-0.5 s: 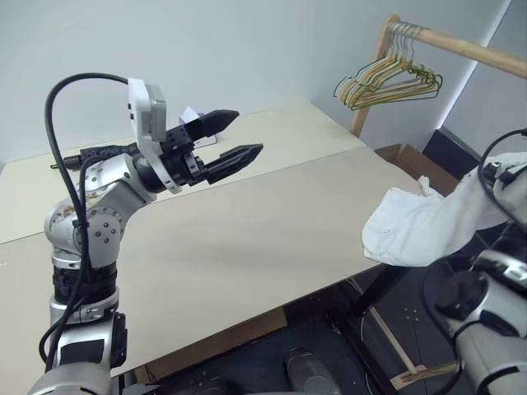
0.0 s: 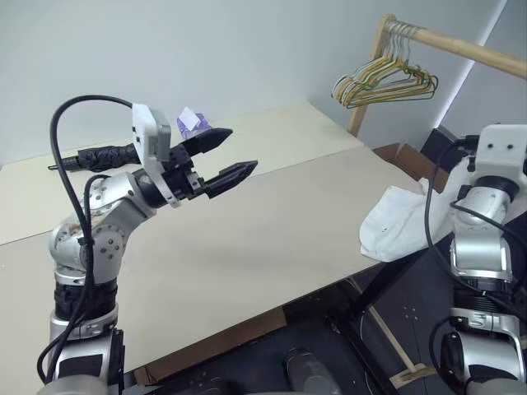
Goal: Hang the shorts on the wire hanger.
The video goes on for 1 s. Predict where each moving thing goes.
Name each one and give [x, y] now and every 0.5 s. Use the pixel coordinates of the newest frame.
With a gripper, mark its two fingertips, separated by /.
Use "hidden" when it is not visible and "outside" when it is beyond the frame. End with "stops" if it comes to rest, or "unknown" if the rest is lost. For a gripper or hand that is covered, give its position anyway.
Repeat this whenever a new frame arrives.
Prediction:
white shorts: [441, 214] [447, 222] [457, 234]
left gripper: [233, 131]/[258, 162] [215, 170]/[240, 201] [207, 193]/[231, 224]
right gripper: [512, 145]/[476, 158] [391, 155]/[365, 179] [329, 163]/[312, 193]

